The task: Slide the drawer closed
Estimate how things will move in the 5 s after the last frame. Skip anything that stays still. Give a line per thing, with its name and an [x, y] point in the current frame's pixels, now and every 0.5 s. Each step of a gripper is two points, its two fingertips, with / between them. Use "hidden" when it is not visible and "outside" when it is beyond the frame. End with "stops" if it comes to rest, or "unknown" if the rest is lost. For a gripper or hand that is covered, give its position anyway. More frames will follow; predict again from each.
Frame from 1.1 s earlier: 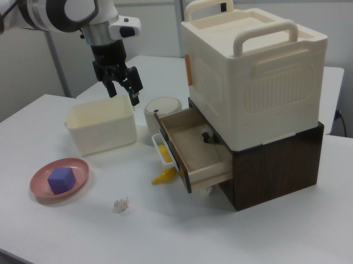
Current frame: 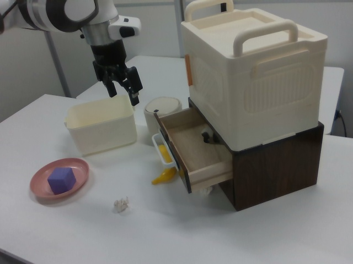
wooden drawer with white handle: [204, 145] [204, 145] [204, 145] [204, 145] [204, 145] [208, 143] [213, 142] [218, 140] [225, 138] [233, 136] [241, 134]
gripper: [137, 105]/[116, 98] [137, 105]/[116, 98] [137, 105]/[117, 98] [131, 112]/[122, 108] [116, 125]/[116, 125] [127, 144]/[127, 144] [142, 165]/[142, 165] [172, 174]/[172, 174] [194, 166]/[194, 166] [205, 163]/[205, 163] [210, 163]/[210, 162]

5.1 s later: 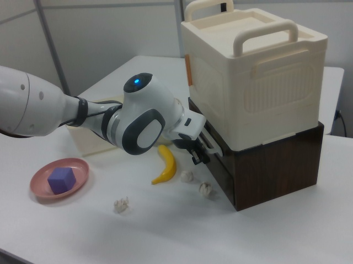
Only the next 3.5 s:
gripper: [209, 162]/[209, 162] [187, 165]/[187, 165] [156, 143]/[156, 143] [127, 110]/[127, 110] [103, 90]/[101, 89] [115, 94]/[98, 84] [132, 106]/[110, 99] [135, 106]/[113, 98]

